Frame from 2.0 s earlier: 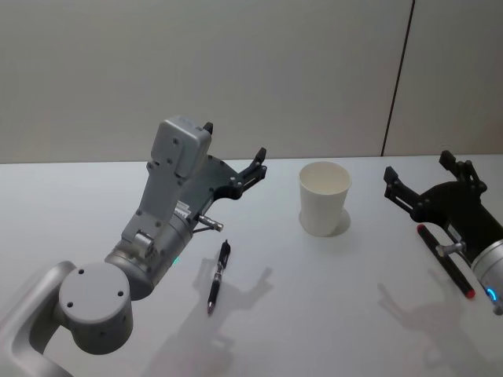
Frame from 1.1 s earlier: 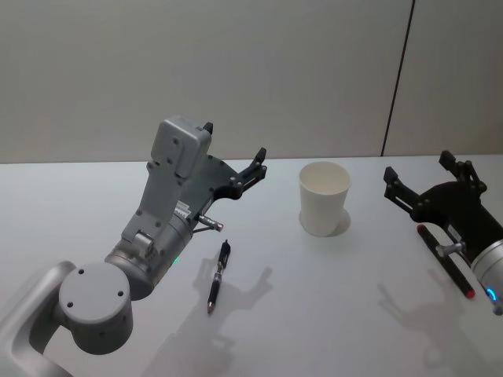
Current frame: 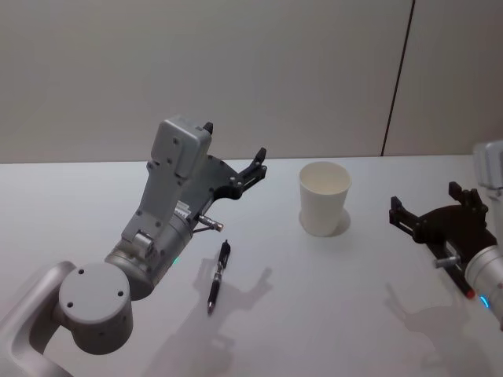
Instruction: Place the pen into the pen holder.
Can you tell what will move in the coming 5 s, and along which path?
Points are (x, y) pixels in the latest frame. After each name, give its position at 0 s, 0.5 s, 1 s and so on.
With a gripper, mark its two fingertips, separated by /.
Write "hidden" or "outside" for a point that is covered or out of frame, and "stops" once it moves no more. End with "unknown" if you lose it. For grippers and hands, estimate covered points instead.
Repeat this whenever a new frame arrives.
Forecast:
black marker with red ends: (446, 261) (446, 261) (446, 261) (446, 261) (446, 261) (446, 261) (446, 261) (446, 261) (445, 261) (439, 261) (434, 261)
robot's right gripper: (393, 204)/(447, 189) (402, 208)/(456, 191) (405, 208)/(456, 191) (405, 212)/(453, 196) (402, 218)/(449, 206) (401, 222)/(446, 213) (403, 223)/(447, 217) (405, 228)/(449, 222) (406, 233)/(448, 228) (413, 234)/(437, 232) (414, 235)/(422, 234)

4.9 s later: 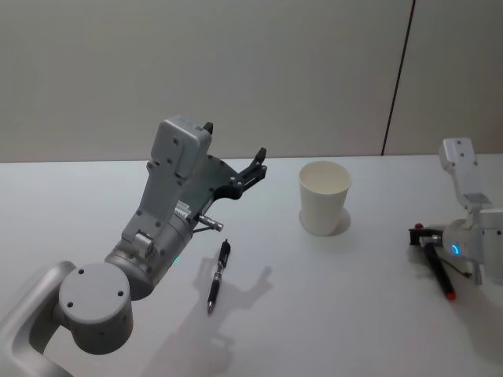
black marker with red ends: (435, 262) (430, 257) (428, 235) (424, 202) (413, 167) (387, 135) (364, 125) (348, 127) (337, 136) (330, 144) (328, 156)
robot's right gripper: (415, 234)/(423, 234) (411, 232)/(418, 231) (409, 206)/(417, 205) (406, 169)/(414, 168) (396, 129)/(404, 128) (374, 97)/(382, 96) (353, 86)/(361, 85) (338, 91)/(346, 90) (328, 100)/(335, 98) (321, 109)/(329, 107) (321, 114)/(328, 112)

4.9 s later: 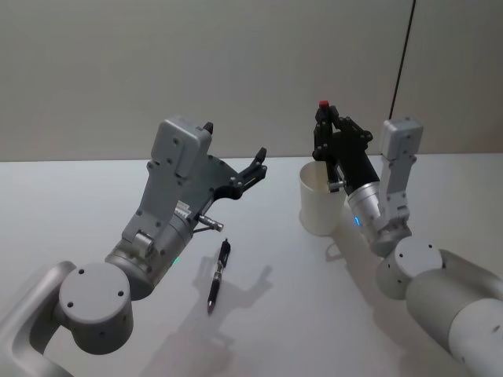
black marker with red ends: (329, 149) (325, 181) (314, 188) stops
robot's right gripper: (321, 114)/(328, 112) (319, 115)/(331, 112) (311, 115)/(344, 107) (310, 117)/(355, 106) (325, 114)/(369, 104) (351, 116)/(396, 105) (380, 122)/(428, 110) (416, 139)/(466, 125) (438, 153)/(489, 138) (447, 160)/(500, 144) (450, 162)/(501, 146)

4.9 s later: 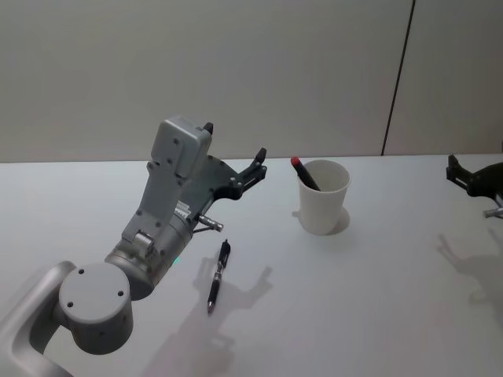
robot's left gripper: (209, 133)/(259, 158) (209, 141)/(259, 164) (210, 164)/(259, 182) (208, 193)/(256, 207) (202, 222)/(250, 232) (194, 249)/(240, 258) (189, 265)/(233, 278) (186, 273)/(229, 287) (188, 276)/(229, 292) (189, 277)/(230, 293) (198, 280)/(223, 290)

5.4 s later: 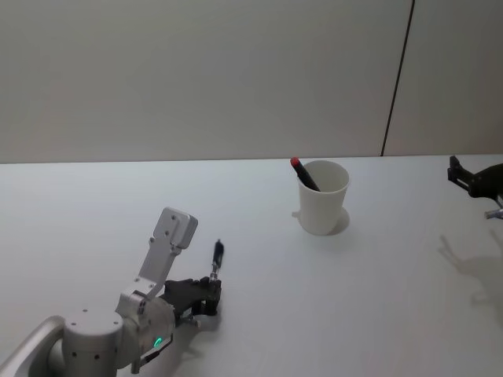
black ballpoint pen: (214, 276) (218, 276) (209, 251) (207, 217) (235, 189) (262, 160) (293, 152) (324, 160) (349, 171) (365, 181) (376, 189)
robot's left gripper: (206, 291)/(214, 294) (207, 293)/(214, 295) (198, 271)/(205, 274) (193, 235)/(200, 238) (209, 204)/(216, 208) (237, 179)/(243, 184) (269, 172)/(275, 178) (299, 180)/(303, 188) (320, 188)/(323, 196) (342, 203)/(345, 210) (353, 210)/(356, 217)

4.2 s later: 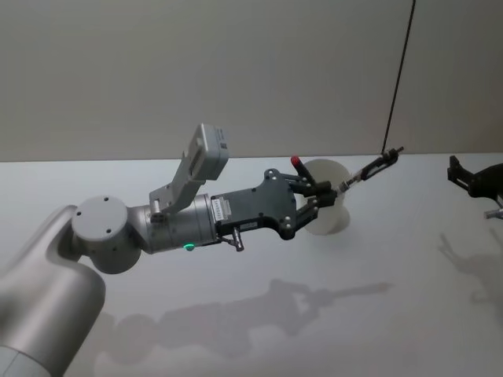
black ballpoint pen: (358, 176) (369, 184) (380, 192) (389, 199) stops
robot's left gripper: (329, 193)/(332, 201) (348, 207)/(351, 214) (355, 211)/(358, 219) stops
robot's right gripper: (451, 163)/outside (451, 163)/outside (450, 163)/outside (449, 163)/(501, 146) (457, 169)/outside (460, 185)/outside (456, 200)/(498, 183) (446, 211)/(481, 195) (432, 223)/(459, 207) (424, 226)/(446, 215) (417, 223)/(435, 216)

